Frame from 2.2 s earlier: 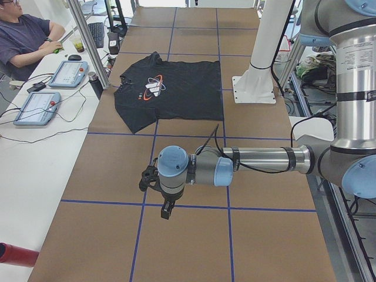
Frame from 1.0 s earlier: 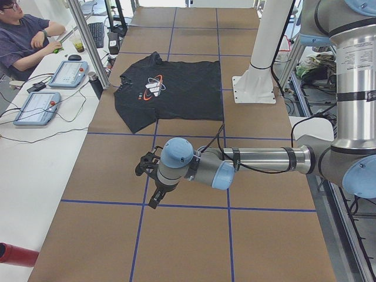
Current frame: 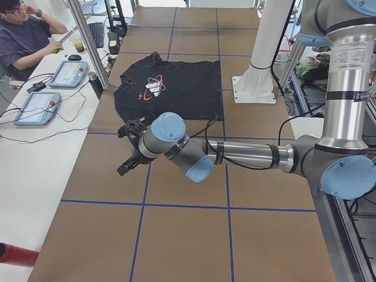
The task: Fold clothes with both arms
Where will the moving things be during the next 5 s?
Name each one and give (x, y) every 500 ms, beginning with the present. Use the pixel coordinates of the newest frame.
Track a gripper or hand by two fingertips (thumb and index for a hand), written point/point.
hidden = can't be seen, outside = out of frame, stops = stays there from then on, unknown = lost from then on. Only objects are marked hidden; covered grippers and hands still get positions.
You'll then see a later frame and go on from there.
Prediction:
human hand on the left: (23, 10)/(20, 6) (22, 9)/(17, 5) (23, 9)/(18, 5) (24, 9)/(20, 4) (25, 10)/(20, 4) (24, 10)/(20, 5) (24, 10)/(20, 5) (24, 10)/(20, 5) (25, 12)/(21, 7) (28, 18)/(24, 15) (32, 24)/(28, 23)
robot's left gripper: (123, 172)/(141, 159) (123, 152)/(140, 140) (125, 133)/(137, 119) (127, 130)/(135, 117) (129, 132)/(135, 120) (131, 132)/(135, 120) (130, 132)/(133, 122) (129, 134)/(132, 125) (130, 133)/(132, 127) stops
robot's right gripper: (184, 2)/outside (181, 3)/outside (176, 10)/(173, 5) (171, 18)/(170, 13) (167, 27)/(166, 21) stops

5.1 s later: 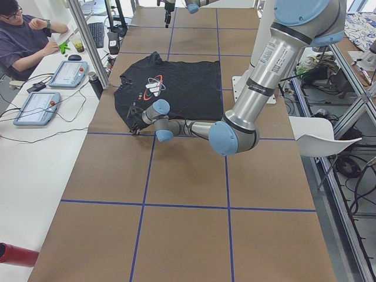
human hand on the left: (32, 26)/(29, 25) (39, 33)/(34, 34) (45, 40)/(40, 43) (48, 44)/(43, 47) (47, 43)/(42, 47) (46, 43)/(42, 47) (46, 43)/(42, 47) (46, 43)/(42, 47) (46, 45)/(42, 49) (46, 48)/(42, 54) (46, 48)/(42, 54)
human hand on the right: (56, 43)/(59, 48) (56, 43)/(59, 48) (55, 43)/(59, 48) (55, 43)/(59, 48) (54, 42)/(59, 47) (53, 42)/(58, 46) (53, 42)/(58, 46) (53, 42)/(57, 46) (52, 40)/(57, 45) stops
robot's left gripper: (131, 132)/(132, 129) (131, 132)/(132, 130) (132, 133)/(133, 130) (132, 130)/(132, 130) (131, 111)/(131, 111) (134, 92)/(134, 92) (145, 86)/(145, 86) (146, 88)/(146, 84) (145, 89)/(147, 77) stops
robot's right gripper: (167, 28)/(166, 23) (167, 28)/(166, 23) (167, 28)/(166, 23) (167, 28)/(166, 23) (167, 28)/(166, 23) (167, 28)/(166, 23) (166, 28)/(166, 23) (166, 29)/(166, 24) (158, 38)/(158, 33) (155, 47)/(155, 42) (155, 53)/(155, 49)

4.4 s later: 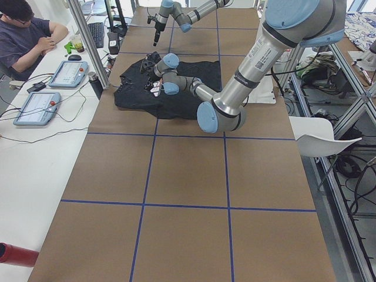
robot's left gripper: (145, 88)/(148, 76) (145, 88)/(148, 76) (145, 89)/(148, 77) (145, 89)/(148, 77) (145, 92)/(149, 80) (142, 95)/(147, 84) (141, 96)/(146, 84) (140, 96)/(145, 84) (140, 95)/(145, 84) (143, 95)/(148, 83) (160, 95)/(164, 82)
robot's right gripper: (155, 46)/(155, 41) (155, 52)/(155, 48) (155, 55)/(155, 51) (154, 53)/(154, 53) (149, 50)/(149, 50) (143, 53)/(143, 53) (140, 63)/(140, 63) (141, 70)/(141, 70) (138, 73)/(141, 69) (146, 66)/(151, 60) (170, 51)/(173, 46)

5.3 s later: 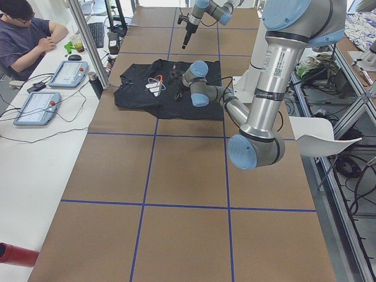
robot's left gripper: (175, 99)/(179, 86) (201, 110)/(203, 97) (215, 117)/(216, 105) (219, 120)/(221, 108) (220, 119)/(221, 111) (220, 117)/(221, 114) (220, 115)/(220, 114) (220, 112)/(220, 112) stops
robot's right gripper: (183, 49)/(185, 43) (202, 52)/(203, 46) (208, 53)/(209, 47) (208, 52)/(209, 47) (208, 52)/(209, 47) (208, 52)/(209, 47) (210, 54)/(211, 49) (210, 56)/(211, 51) (212, 59)/(213, 53) (214, 63)/(215, 58) (216, 63)/(216, 60)

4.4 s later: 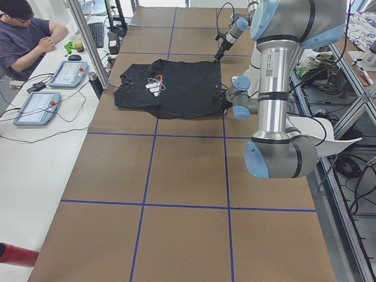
black printed T-shirt: (171, 89) (171, 89) (171, 89) (171, 89) (170, 88) (170, 88) (175, 89) (180, 89) (184, 90) (178, 90) (172, 90)
robot's left gripper: (220, 111)/(220, 111) (220, 111)/(220, 111) (220, 111)/(220, 111) (220, 111)/(220, 111) (218, 110)/(218, 109) (215, 98)/(215, 98) (226, 92)/(226, 91) (239, 89)/(239, 89) (221, 87)/(222, 87) (189, 86)/(189, 85) (168, 82)/(168, 82)
robot's right gripper: (214, 62)/(215, 57) (215, 63)/(216, 60) (218, 63)/(218, 60) (218, 63)/(218, 61) (218, 60)/(218, 60) (214, 51)/(214, 51) (227, 48)/(227, 48) (241, 46)/(241, 46) (230, 43)/(230, 43) (215, 37)/(215, 37) (197, 36)/(197, 36)

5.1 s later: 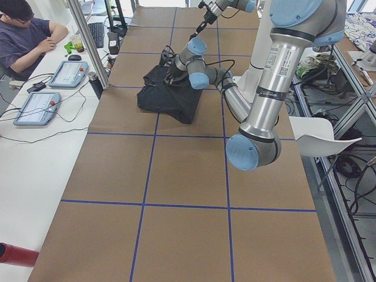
human hand on the left: (46, 48)/(42, 54) (46, 48)/(42, 53) (46, 47)/(42, 53) (46, 47)/(42, 52) (46, 47)/(42, 52) (46, 47)/(42, 52) (46, 47)/(42, 52) (46, 46)/(42, 51) (46, 45)/(42, 50) (46, 45)/(42, 49) (45, 38)/(41, 41)
robot's left gripper: (165, 82)/(165, 82) (155, 88)/(155, 88) (146, 93)/(146, 93) (140, 99)/(140, 99) (136, 105)/(136, 105) (135, 107)/(135, 107) (134, 105)/(134, 105) (132, 104)/(137, 95) (148, 109)/(155, 97) (165, 113)/(171, 101) (175, 120)/(181, 109)
robot's right gripper: (194, 37)/(194, 37) (179, 43)/(179, 43) (166, 45)/(166, 45) (158, 49)/(158, 49) (158, 52)/(158, 52) (159, 53)/(159, 53) (159, 54)/(159, 54) (156, 54)/(158, 51) (160, 49)/(163, 43) stops

